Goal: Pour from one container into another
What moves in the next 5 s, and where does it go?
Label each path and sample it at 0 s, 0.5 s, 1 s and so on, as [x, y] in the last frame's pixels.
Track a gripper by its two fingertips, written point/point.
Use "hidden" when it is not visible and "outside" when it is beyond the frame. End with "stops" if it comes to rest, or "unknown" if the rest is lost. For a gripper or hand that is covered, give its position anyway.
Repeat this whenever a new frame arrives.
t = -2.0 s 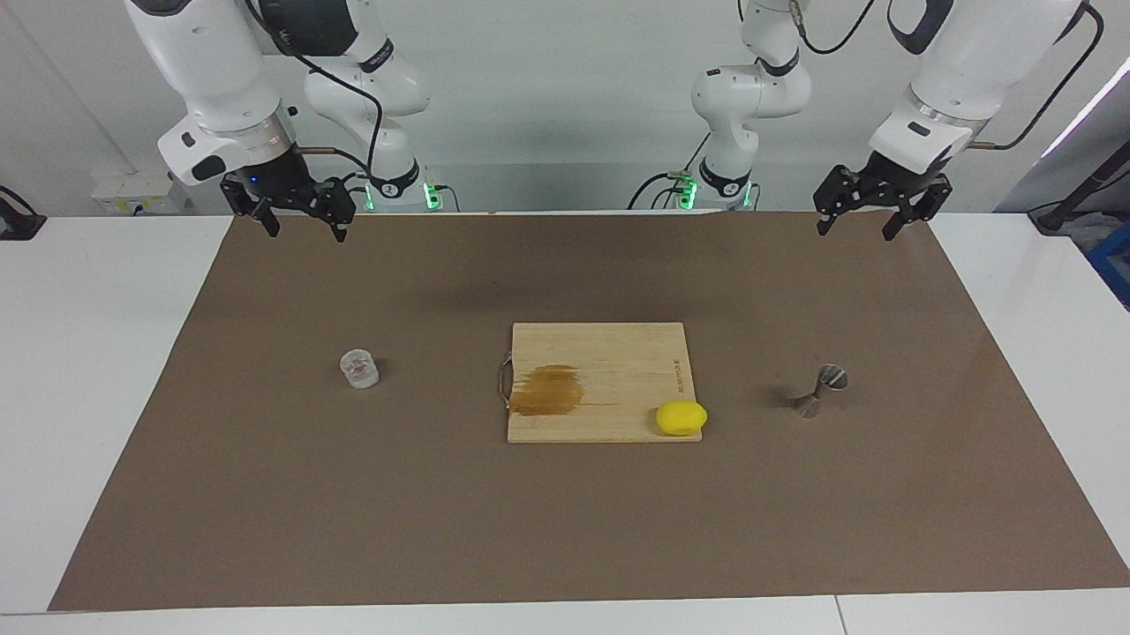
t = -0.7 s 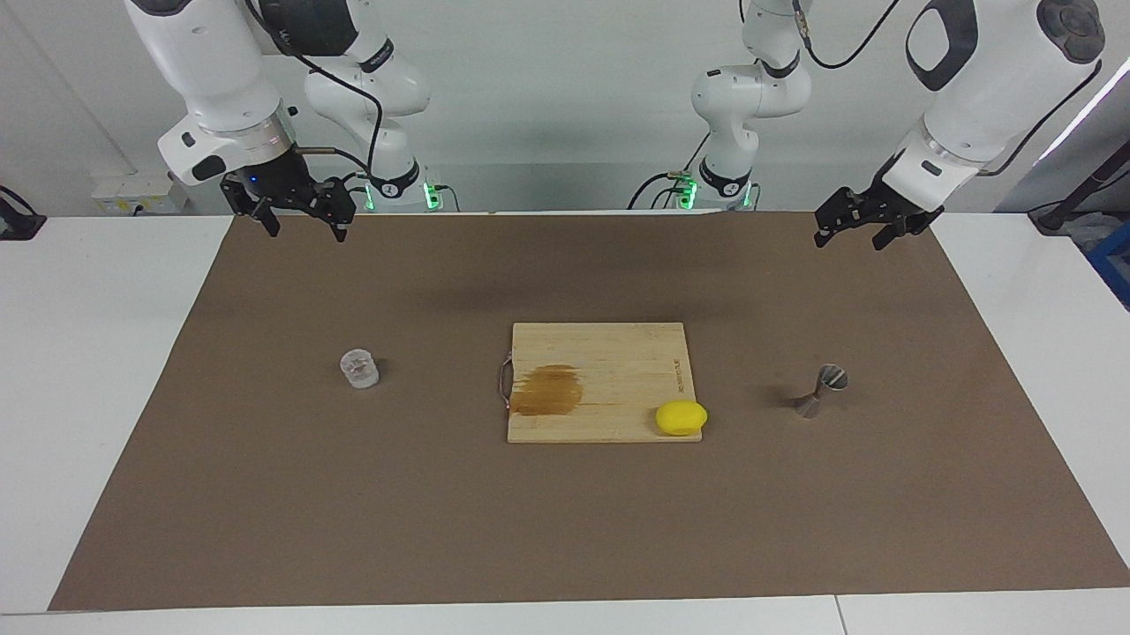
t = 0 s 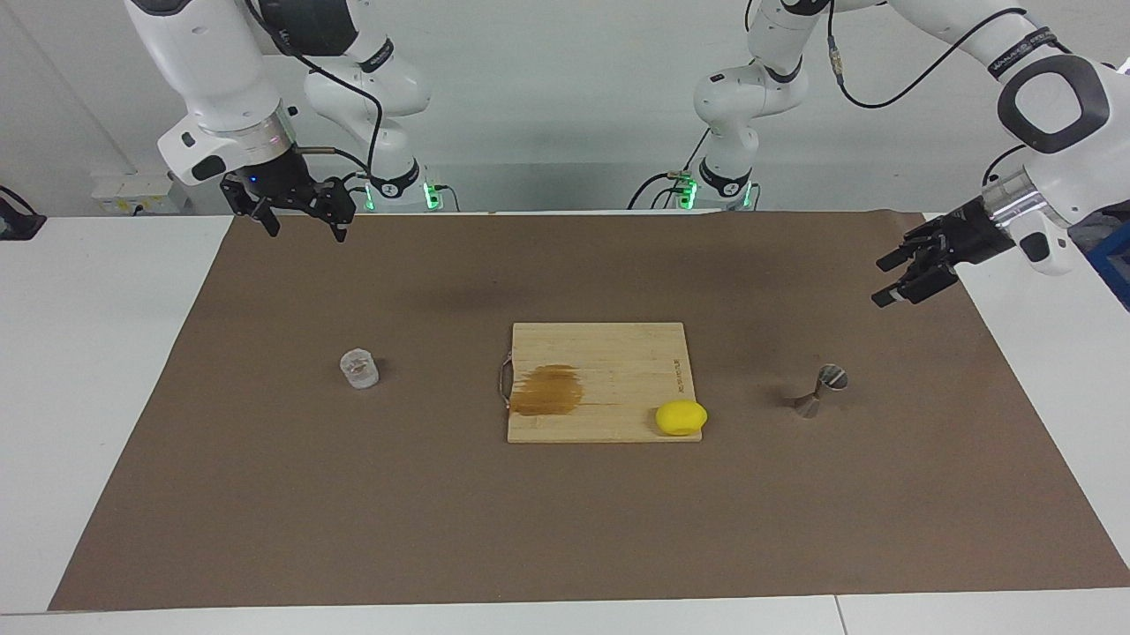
metal jigger: [821, 390] [821, 390] [821, 390] [821, 390] [821, 390] [821, 390] [821, 390] [818, 390] [810, 385] [763, 357] [676, 345]
robot's left gripper: [880, 301]/[882, 269] [896, 343]/[865, 300] [898, 356]/[860, 314] [876, 380]/[836, 339] [854, 384]/[816, 345] [851, 391]/[811, 354] [849, 393]/[811, 358] [842, 391]/[814, 365] [832, 386]/[811, 365] [789, 354]/[772, 330] [688, 346]/[675, 321]
robot's right gripper: [278, 231]/[340, 236] [278, 231]/[340, 236] [278, 231]/[340, 236] [278, 231]/[340, 236] [272, 231]/[334, 237] [271, 231]/[332, 237] [267, 231]/[328, 237] [267, 231]/[328, 237] [262, 231]/[323, 238] [260, 231]/[319, 239] [266, 226]/[311, 250]

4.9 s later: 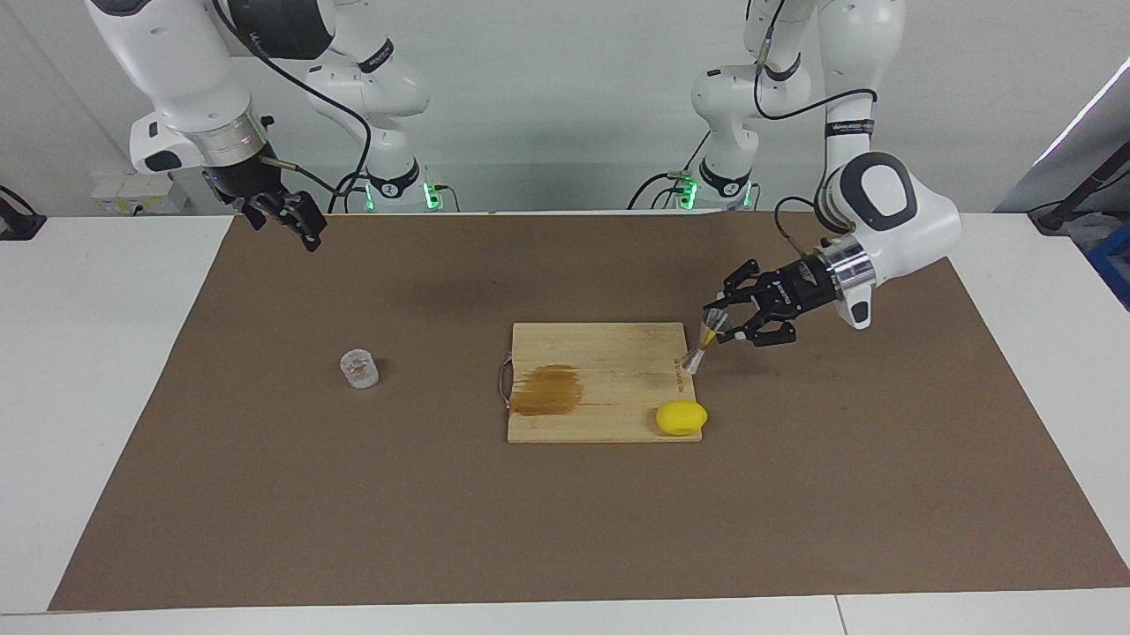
metal jigger: [703, 342] [608, 351] [569, 371] [559, 377] stops
small clear glass: [358, 369] [358, 369] [358, 369] [358, 369] [358, 369] [358, 369] [358, 369] [358, 369] [359, 367] [361, 365] [393, 365]
robot's left gripper: [719, 340]/[706, 315] [613, 351]/[598, 328] [572, 373]/[556, 350] [566, 379]/[551, 356] [559, 379]/[544, 357] [564, 383]/[542, 350] [564, 376]/[537, 334] [565, 346]/[555, 303] [607, 340]/[619, 304] [677, 336]/[707, 313] [779, 318]/[825, 311]
robot's right gripper: [262, 226]/[313, 245] [278, 245]/[303, 278] [305, 294]/[308, 336] [324, 329]/[321, 373] [339, 347]/[337, 389] [345, 354]/[345, 394] [354, 352]/[355, 393] [356, 352]/[357, 392] [359, 354]/[359, 392] [368, 363]/[368, 384] [392, 363]/[391, 386]

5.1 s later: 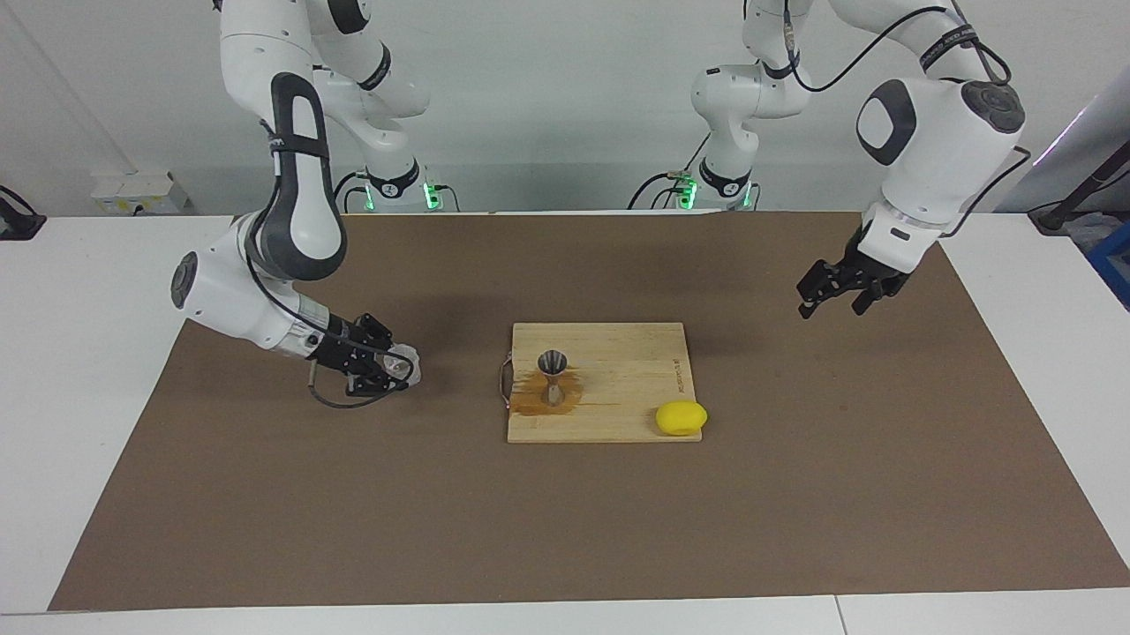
small clear glass: [403, 365] [446, 363] [489, 363] [513, 359] [524, 358] stops
robot's left gripper: [807, 313]/[856, 310] [828, 271]/[886, 273] [812, 234]/[873, 239] [826, 228]/[887, 231] stops
robot's right gripper: [406, 362]/[404, 386] [447, 362]/[444, 387] [488, 361]/[485, 387] [507, 360]/[506, 385] [514, 356]/[517, 380] [512, 359]/[517, 382] [512, 360]/[519, 382] [515, 359]/[523, 381] [512, 361]/[521, 382] [515, 357]/[524, 379] [523, 352]/[529, 375]

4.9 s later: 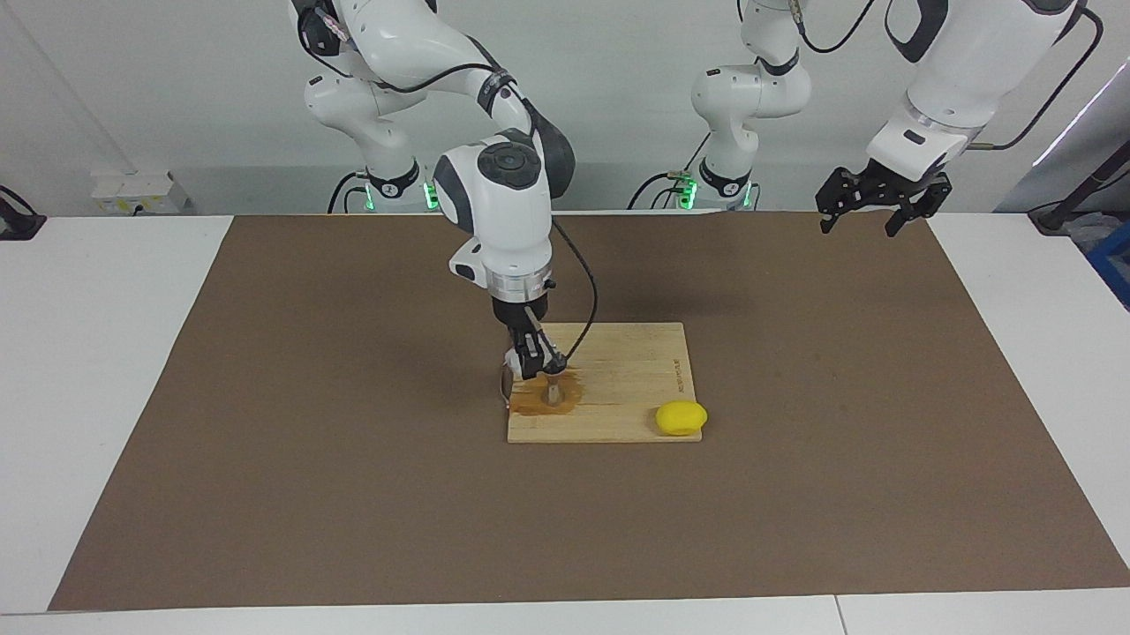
small clear glass: [526, 358] [521, 357] [485, 366] [429, 369] [384, 368] [373, 366] stops
robot's right gripper: [521, 353]/[529, 375] [511, 357]/[514, 382] [486, 365]/[487, 391] [424, 368]/[424, 392] [389, 365]/[388, 388] [377, 361]/[375, 390] [347, 354]/[345, 393] [307, 333]/[324, 365] [318, 328]/[361, 340] [338, 304]/[389, 310] [308, 265]/[366, 271]

